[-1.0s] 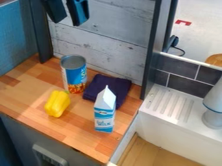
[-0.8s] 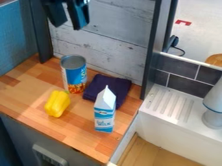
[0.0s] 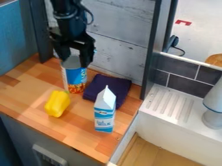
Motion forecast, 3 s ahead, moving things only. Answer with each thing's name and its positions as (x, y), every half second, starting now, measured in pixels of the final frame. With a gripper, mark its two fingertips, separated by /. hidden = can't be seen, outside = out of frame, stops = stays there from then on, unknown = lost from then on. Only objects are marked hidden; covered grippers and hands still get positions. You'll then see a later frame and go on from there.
blue can of beans: (74, 74) (74, 74) (74, 74) (65, 71) (57, 67) (50, 66) (44, 65)
black robot gripper: (65, 61)/(84, 68) (79, 75)/(97, 80) (86, 82)/(104, 89) (79, 77)/(97, 83) (73, 72)/(90, 77) (67, 69)/(83, 74) (61, 69)/(78, 74)

